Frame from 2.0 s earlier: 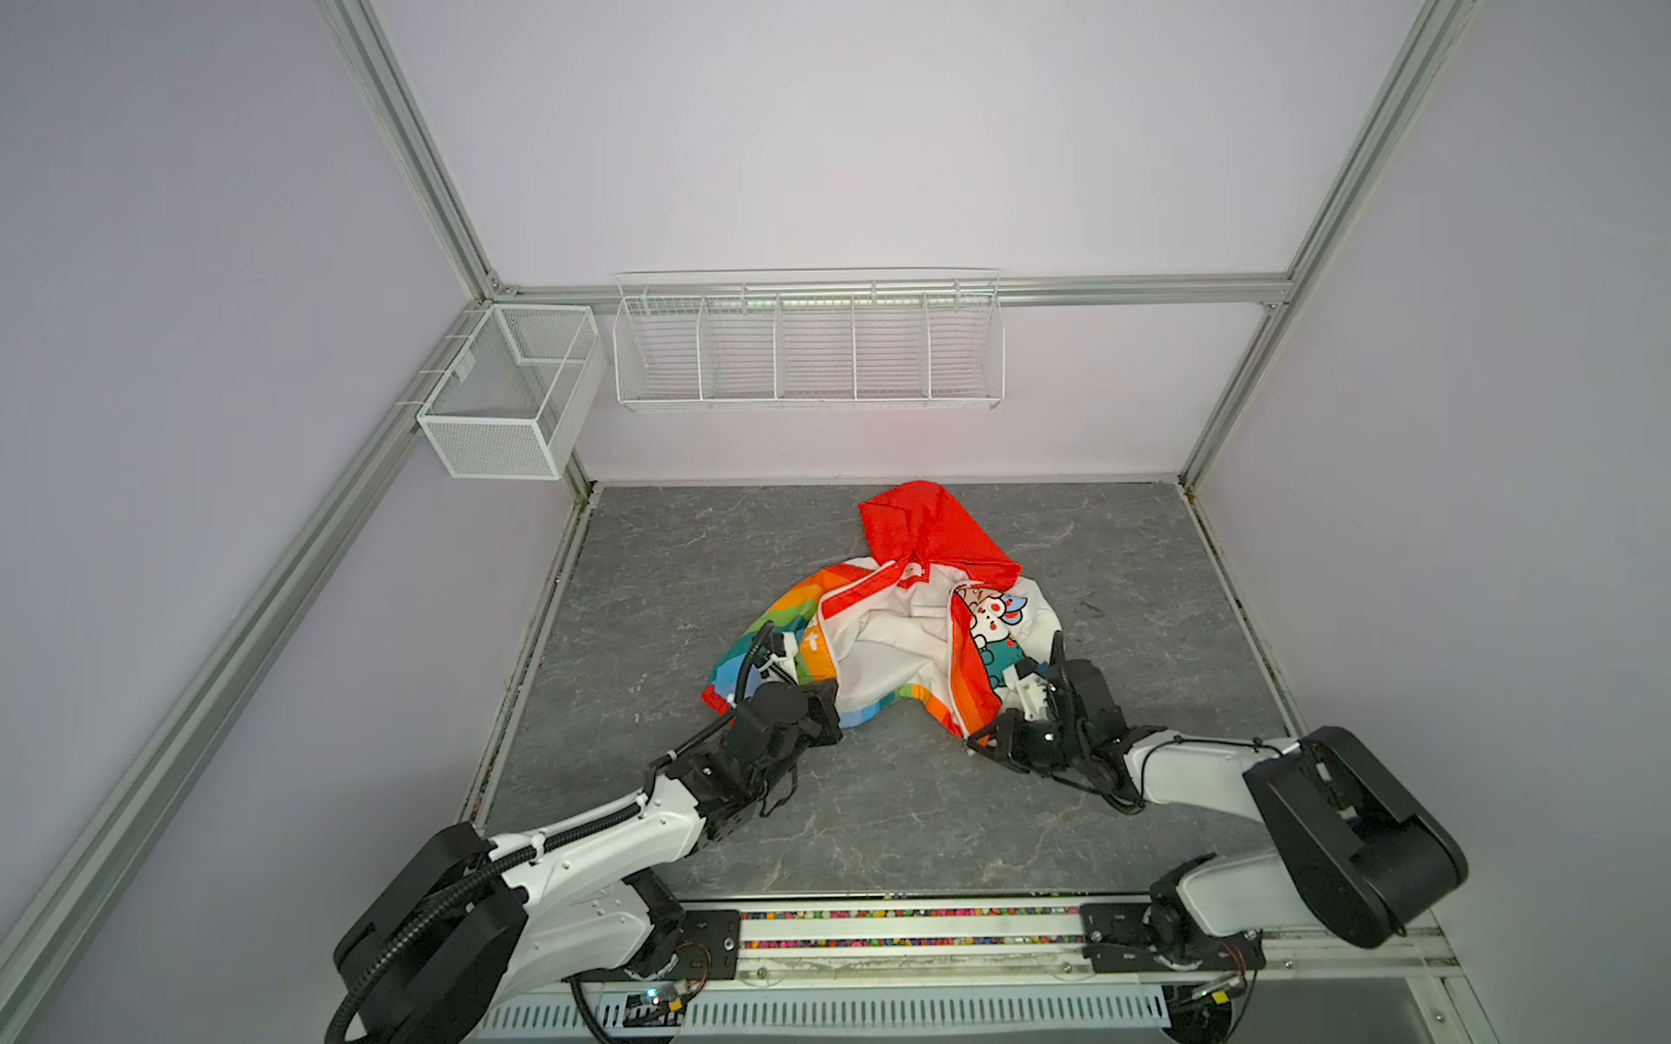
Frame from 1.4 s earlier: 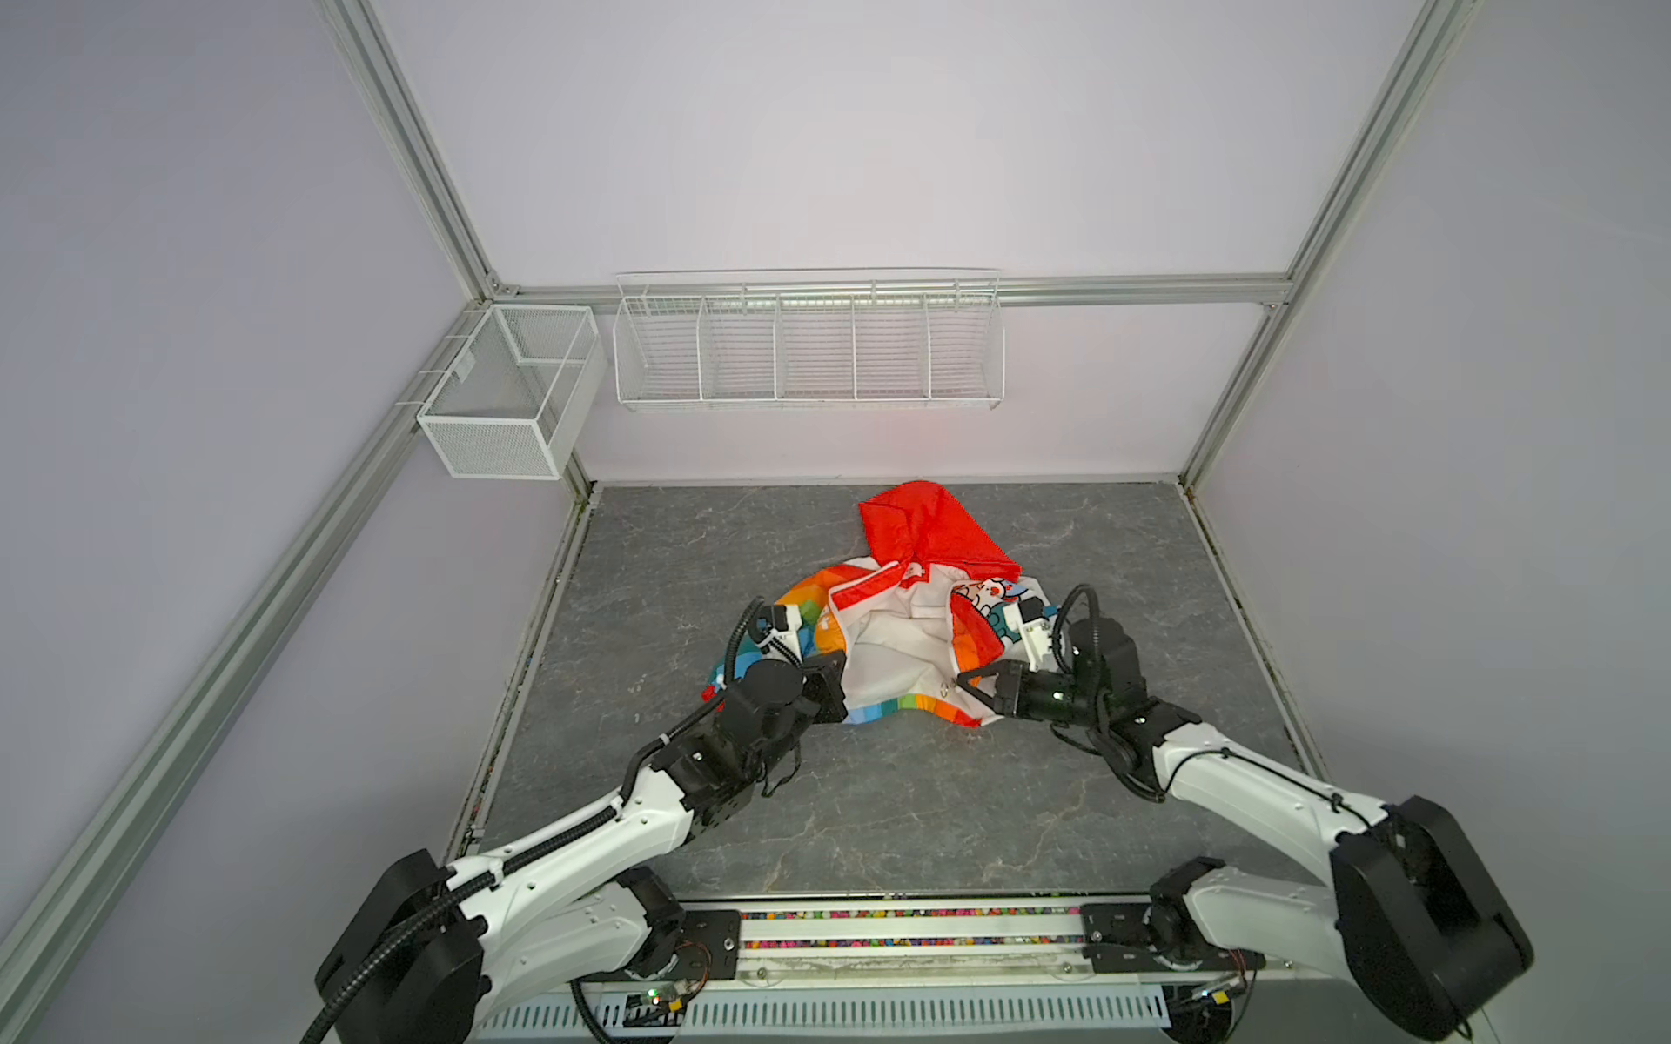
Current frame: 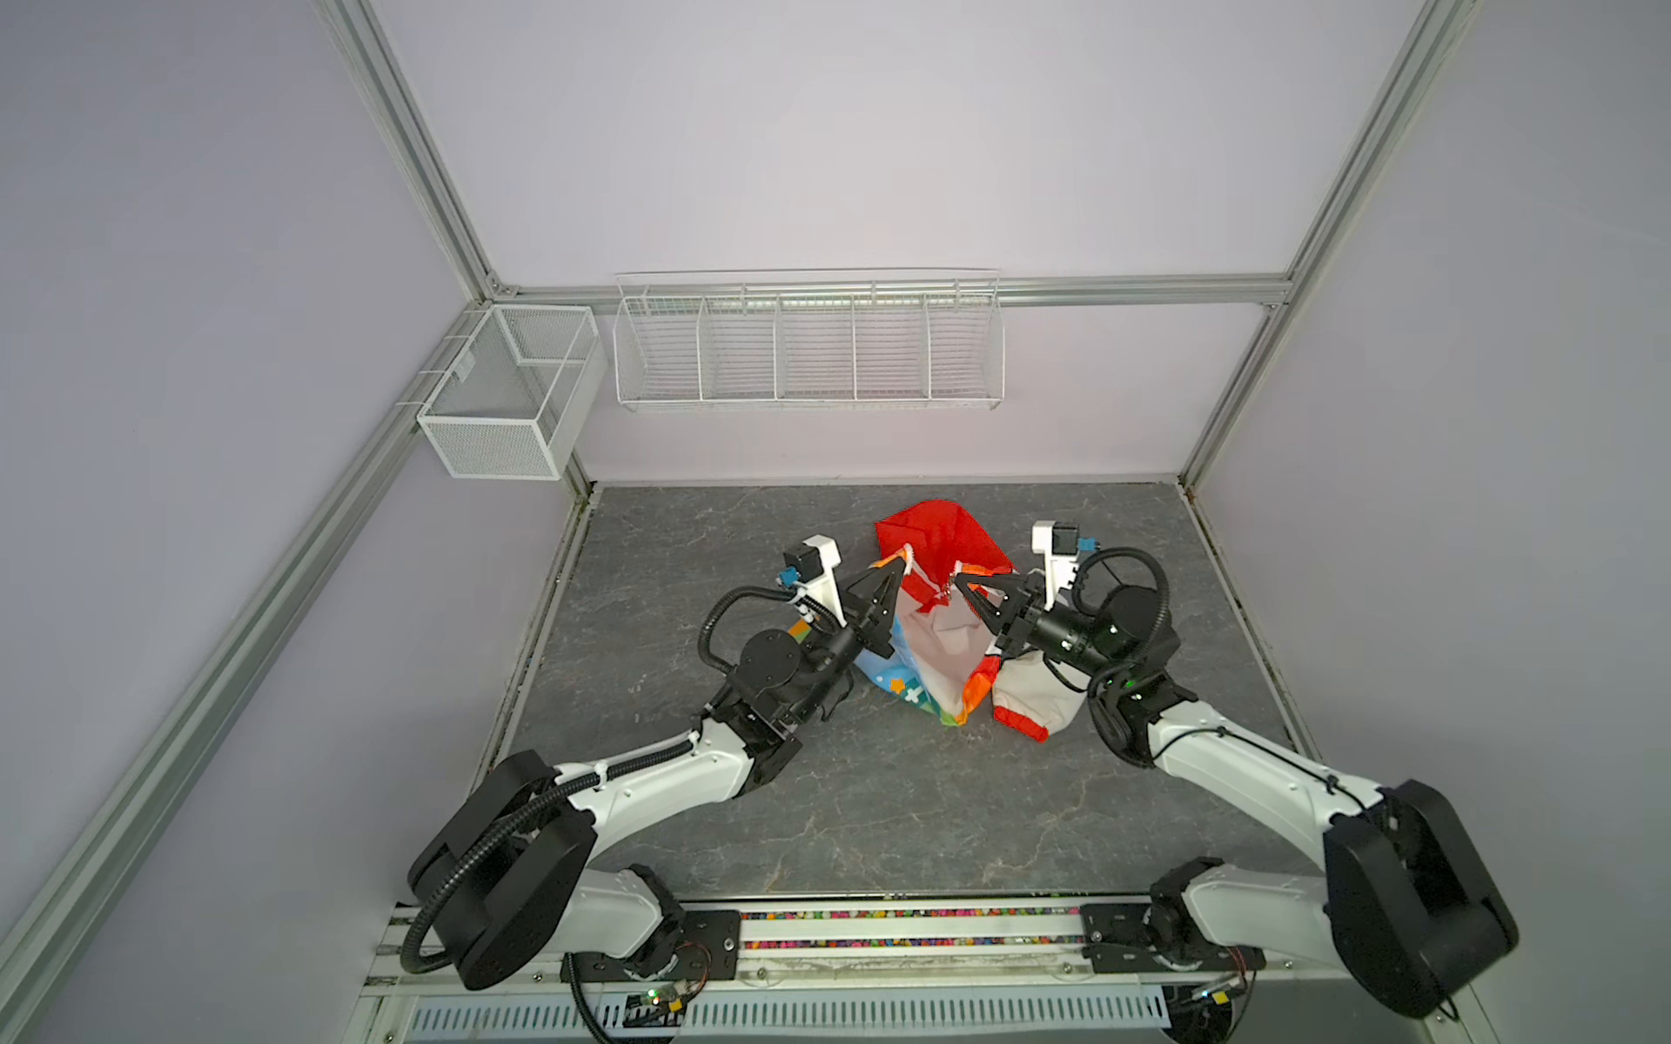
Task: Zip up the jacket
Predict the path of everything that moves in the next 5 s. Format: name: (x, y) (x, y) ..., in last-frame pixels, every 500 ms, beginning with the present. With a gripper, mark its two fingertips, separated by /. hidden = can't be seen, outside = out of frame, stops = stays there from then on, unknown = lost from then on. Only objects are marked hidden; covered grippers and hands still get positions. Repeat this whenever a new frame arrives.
robot's left gripper: (901, 561)/(902, 562) (902, 538)/(904, 539) (909, 529)/(911, 530) (910, 525)/(911, 525) stops
robot's right gripper: (956, 576)/(957, 576) (940, 539)/(940, 538) (940, 535)/(940, 534) stops

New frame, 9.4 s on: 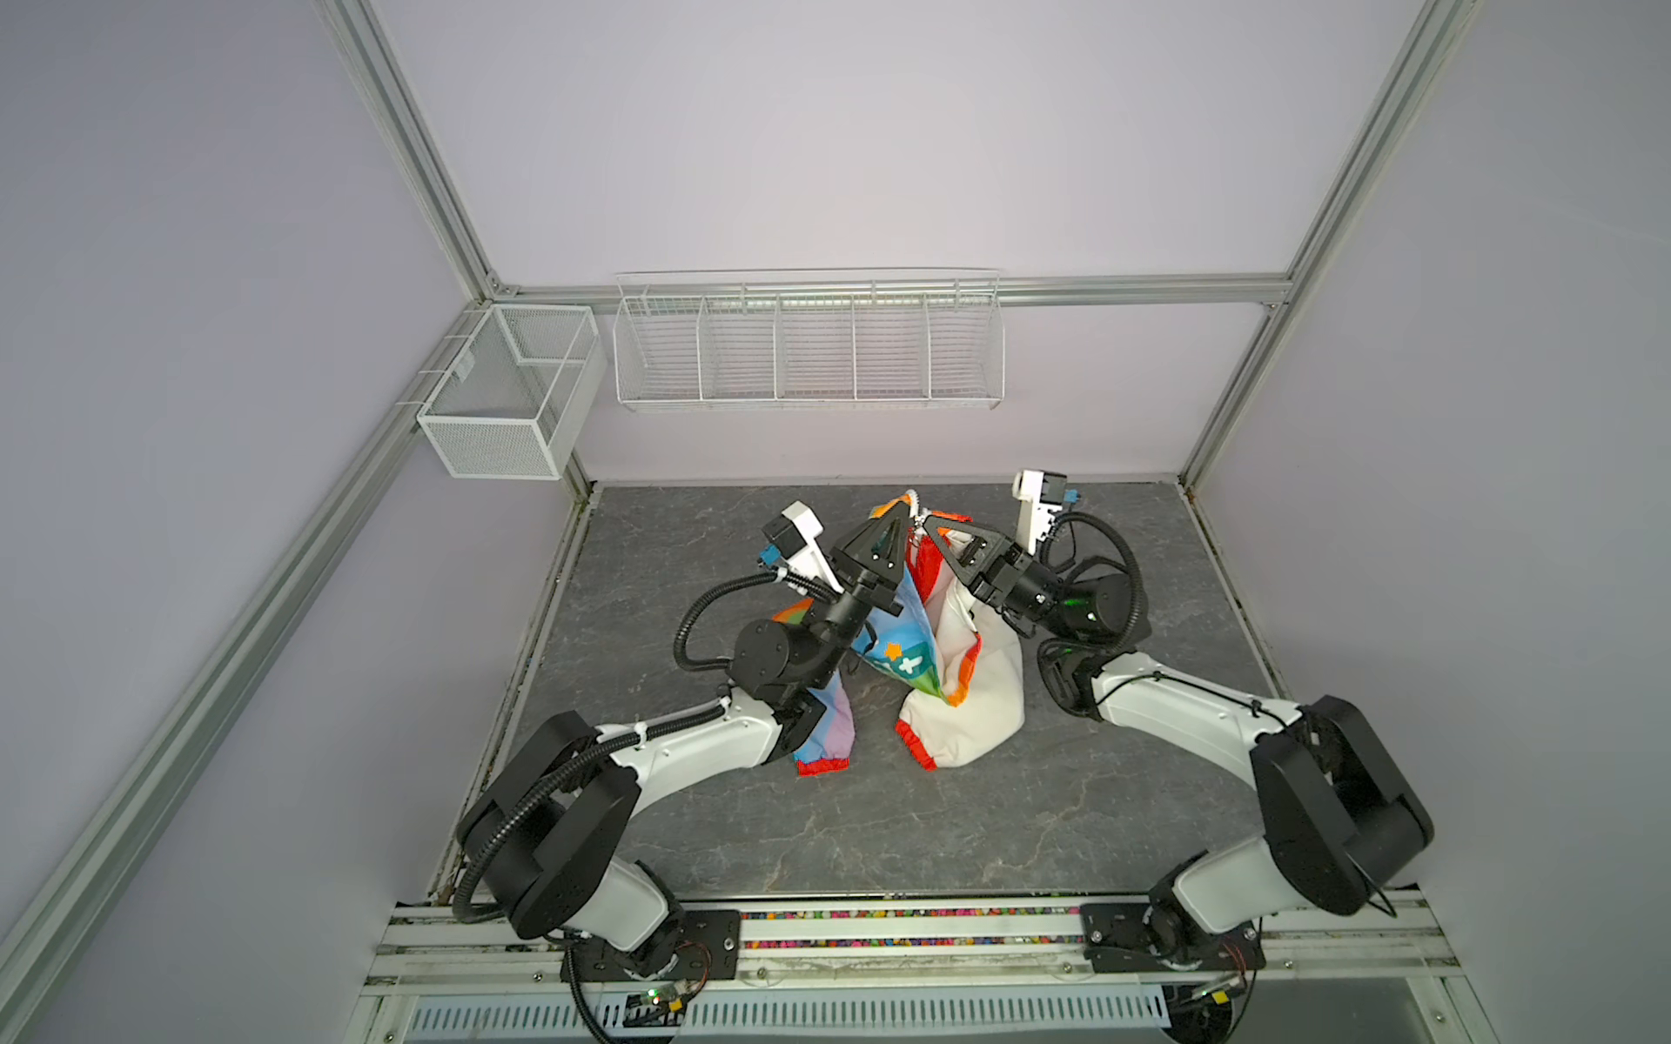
robot's left gripper: (905, 506)/(907, 507) (906, 507)/(907, 508) (905, 506)/(907, 507) (904, 502)/(905, 503) (904, 503)/(906, 504) (906, 509)/(907, 509) (908, 512)/(909, 513) (900, 523)/(901, 523) (890, 551)/(891, 551) (888, 606)/(889, 605) (894, 616)/(895, 615)
robot's right gripper: (927, 519)/(926, 518) (927, 517)/(927, 517) (926, 517)/(926, 517) (923, 520)/(922, 519) (923, 519)/(923, 519) (926, 509)/(925, 509) (930, 505)/(929, 505) (922, 514)/(922, 514) (905, 543)/(905, 543) (900, 594)/(900, 595) (914, 592)/(924, 611)

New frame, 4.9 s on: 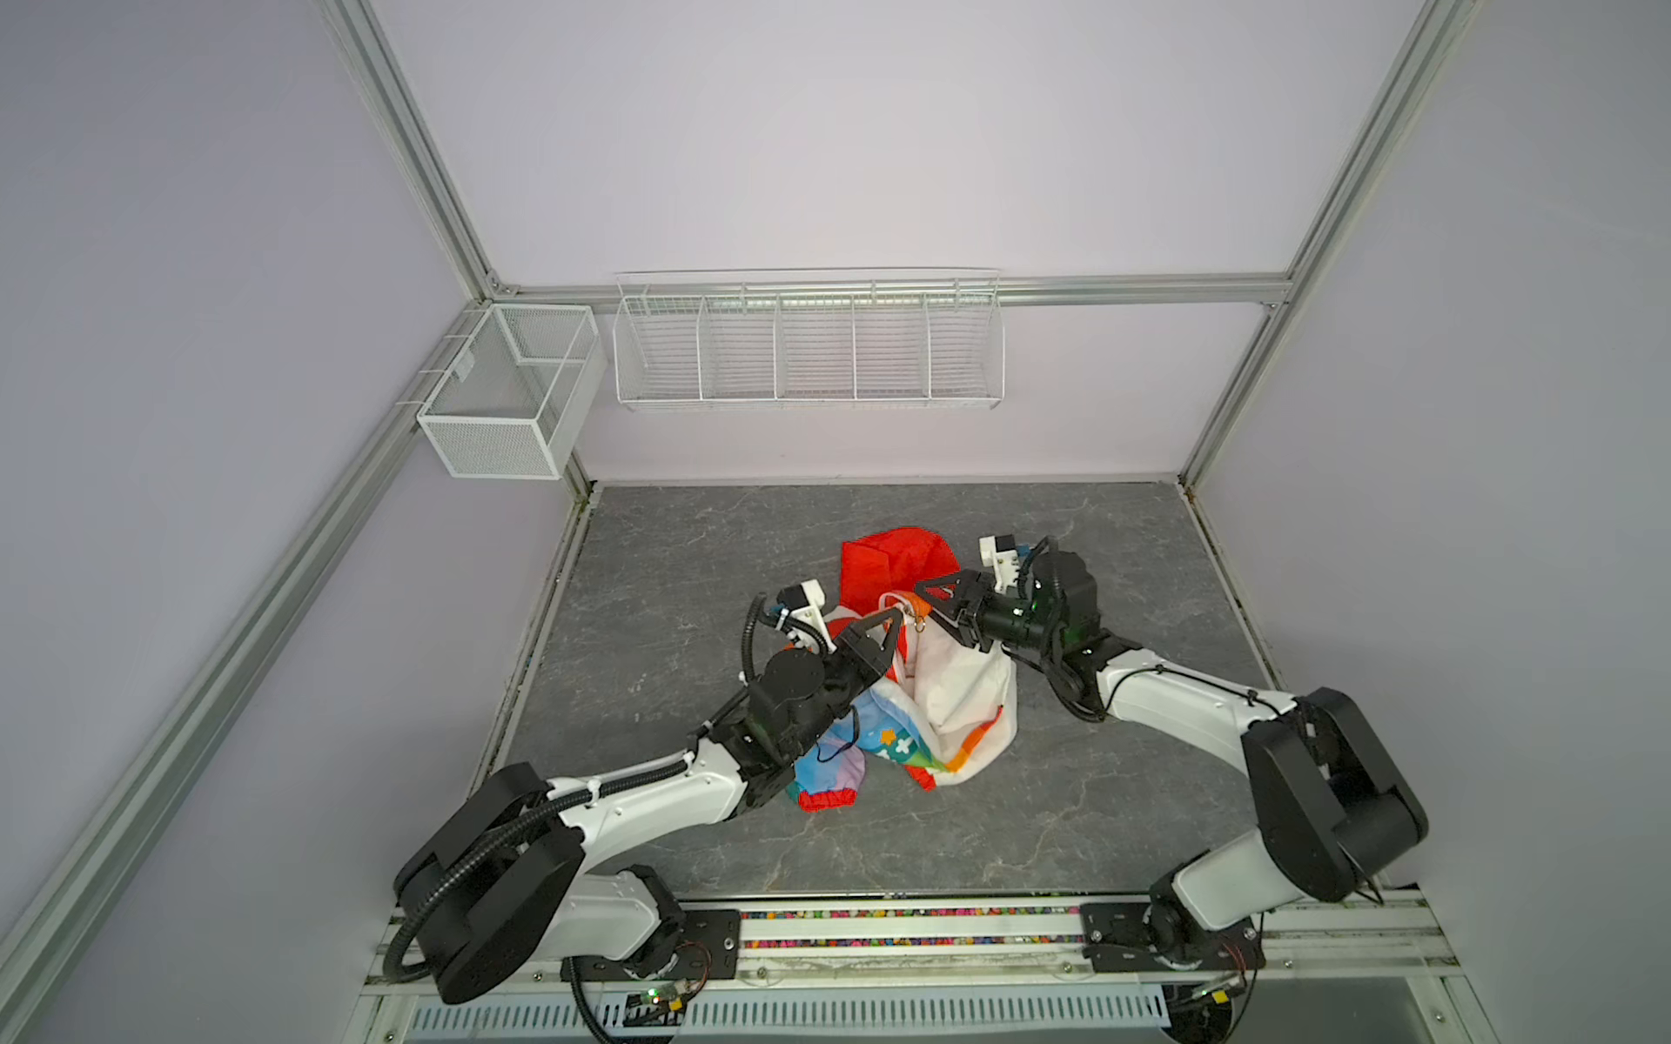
colorful jacket with red hood: (909, 676) (909, 673) (909, 671) (904, 669) (901, 668) (896, 666) (895, 666) (895, 666) (903, 664) (925, 654) (949, 642)
robot's left gripper: (898, 615)/(898, 614) (874, 630)/(875, 629) (872, 684)/(873, 683) (871, 744)/(873, 743) (869, 762)/(870, 761) (866, 763)/(867, 762) (868, 766)/(869, 765) (868, 762)/(869, 761) (866, 764)/(867, 763) (877, 750)/(878, 750) (910, 727)/(911, 727)
robot's right gripper: (914, 587)/(923, 604) (956, 604)/(980, 620) (956, 586)/(991, 604) (918, 585)/(957, 599) (894, 581)/(922, 594) (929, 558)/(930, 559) (892, 556)/(920, 568) (866, 583)/(904, 585) (881, 592)/(886, 593) (968, 553)/(970, 553) (994, 543)/(1023, 556)

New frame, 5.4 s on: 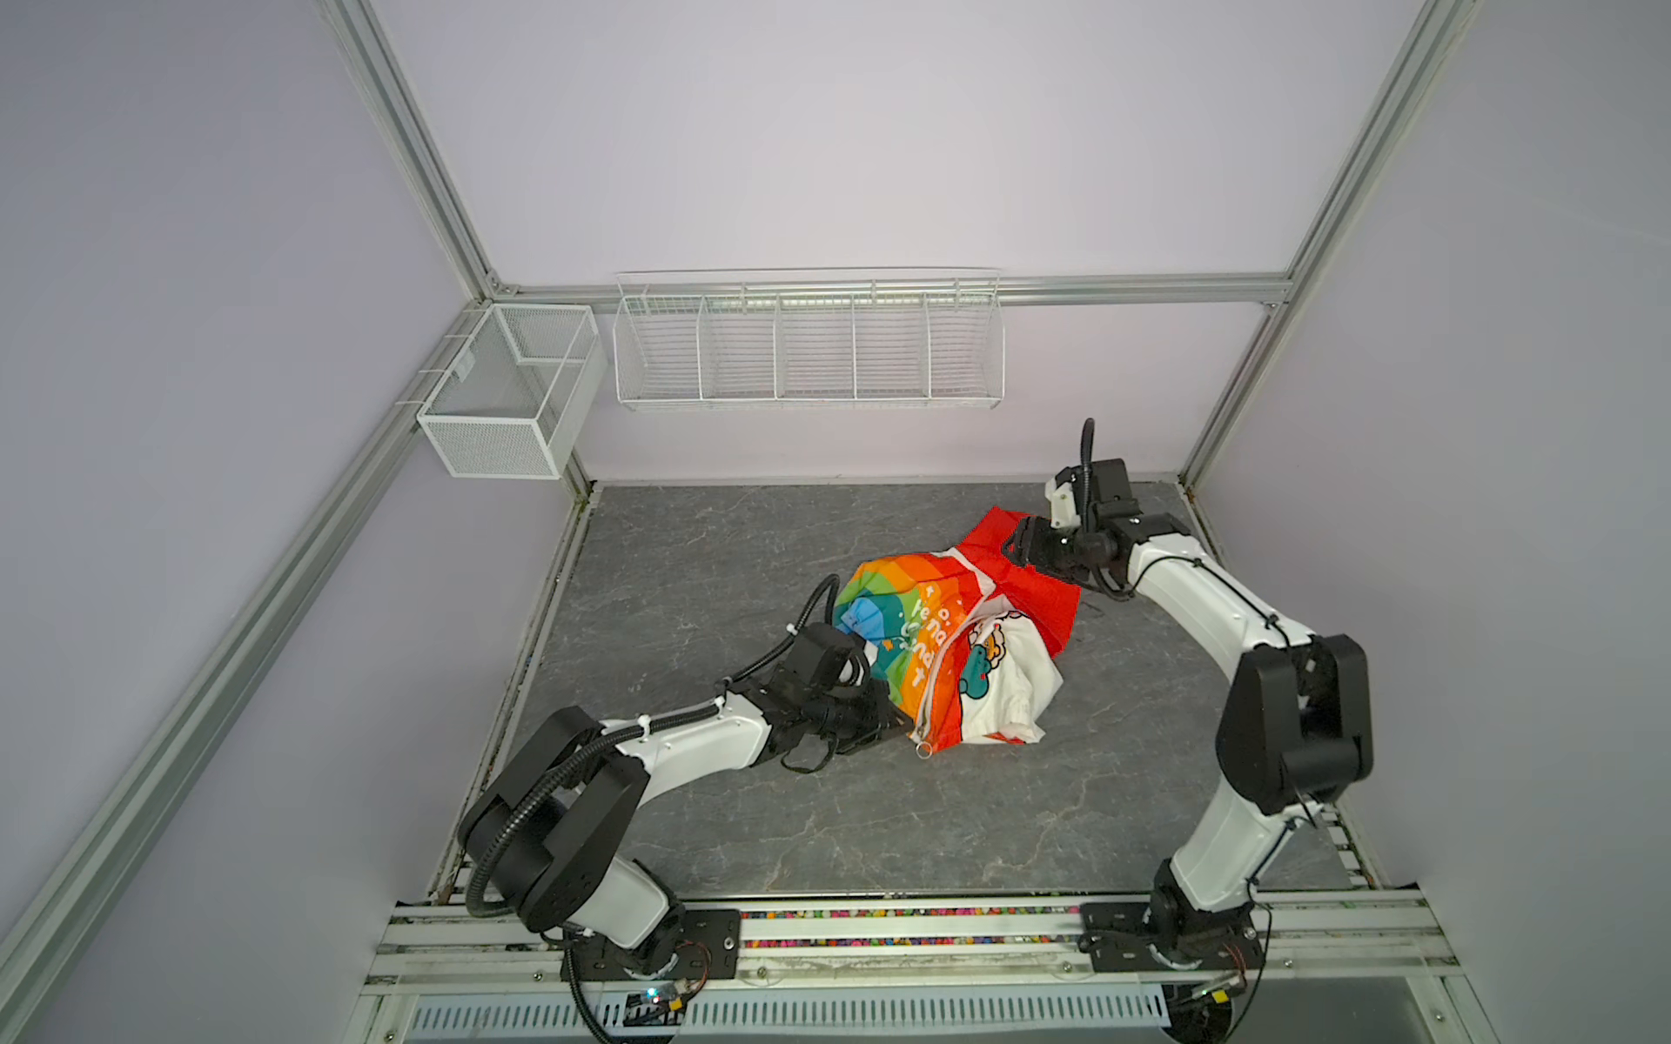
robot's right gripper: (1002, 550)/(1034, 561) (960, 650)/(988, 655) (957, 664)/(986, 671) (934, 673)/(960, 668) (905, 754)/(924, 745) (901, 753)/(919, 745) (904, 751)/(916, 746) (913, 746)/(925, 741) (914, 731)/(924, 727) (917, 721)/(927, 718) (903, 730)/(914, 728)

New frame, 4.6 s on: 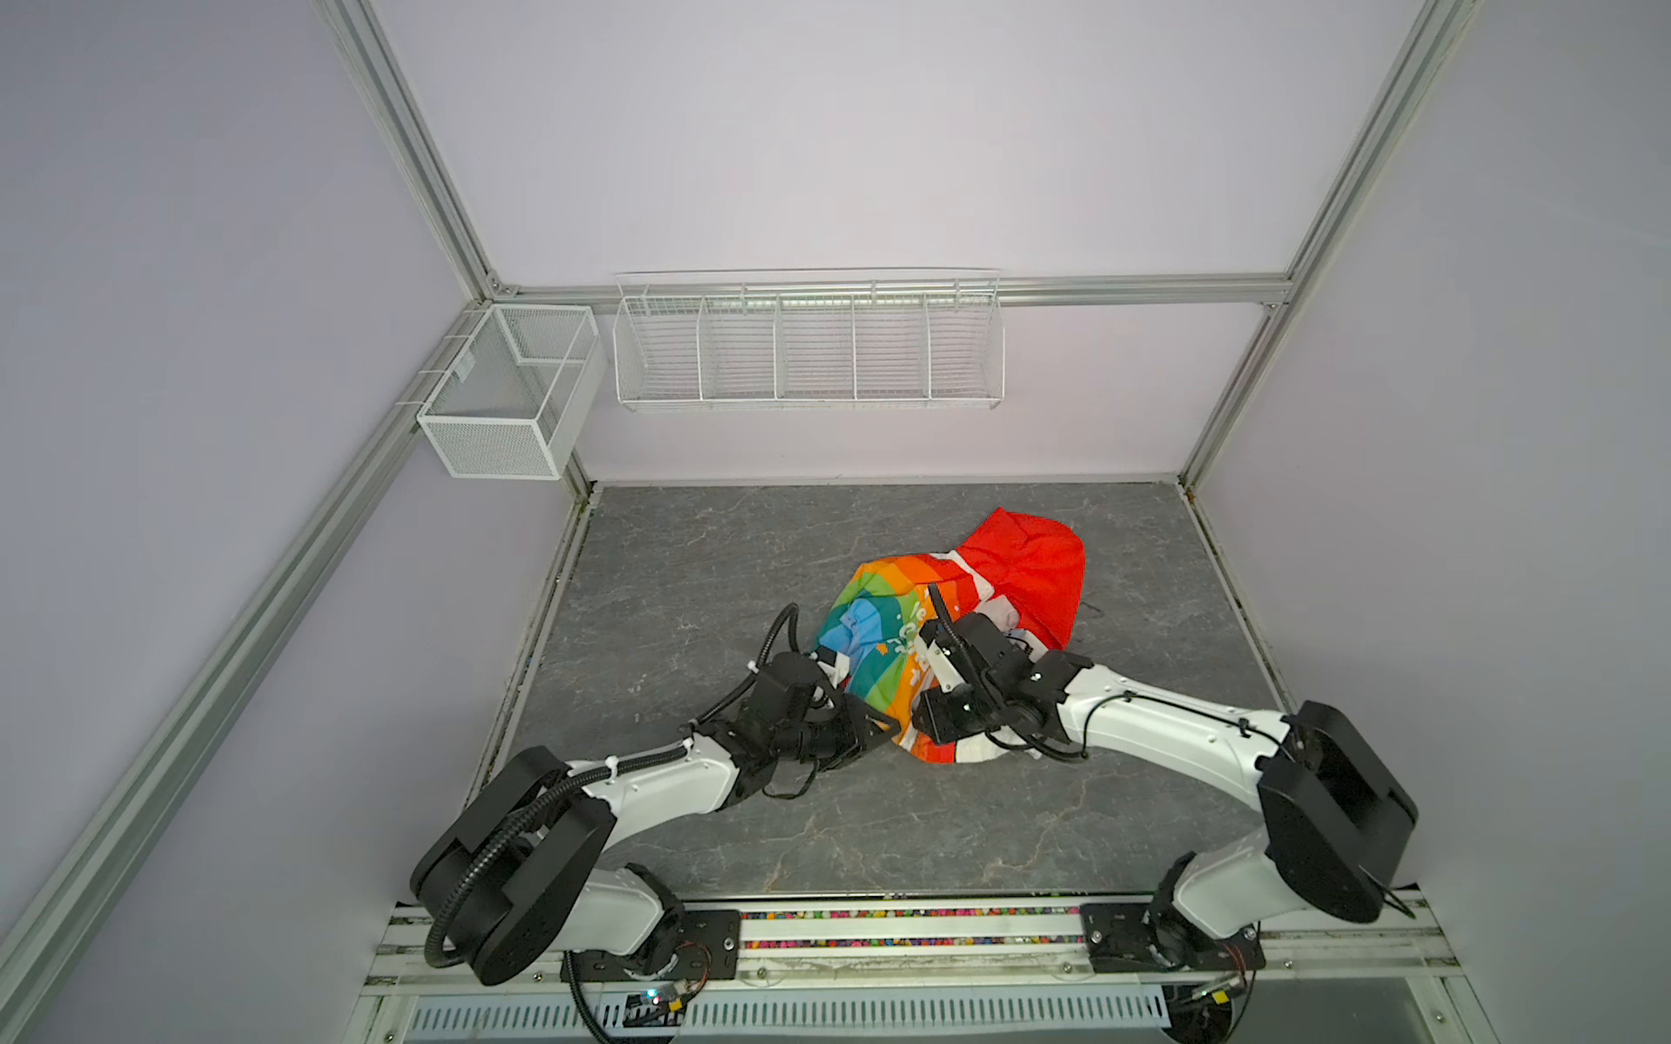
colorful jacket with red hood: (950, 637) (948, 639) (948, 639) (948, 639) (948, 639) (946, 644) (937, 653) (914, 660) (897, 665) stops
robot's left gripper: (890, 734)/(898, 729) (891, 742)/(906, 729) (902, 735)/(914, 726) (907, 734)/(914, 729) (907, 732)/(908, 731) (864, 723)/(866, 722) (816, 676)/(817, 676) (786, 621)/(787, 620) (777, 645)/(778, 644) (774, 652)/(775, 651) (768, 667)/(770, 666)
robot's right gripper: (915, 722)/(925, 719) (903, 730)/(913, 727) (906, 714)/(916, 714) (905, 710)/(914, 711) (914, 708)/(928, 710) (979, 667)/(1021, 674) (921, 733)/(956, 737) (830, 712)/(868, 707) (938, 627)/(978, 634) (929, 625)/(959, 640) (950, 600)/(951, 602)

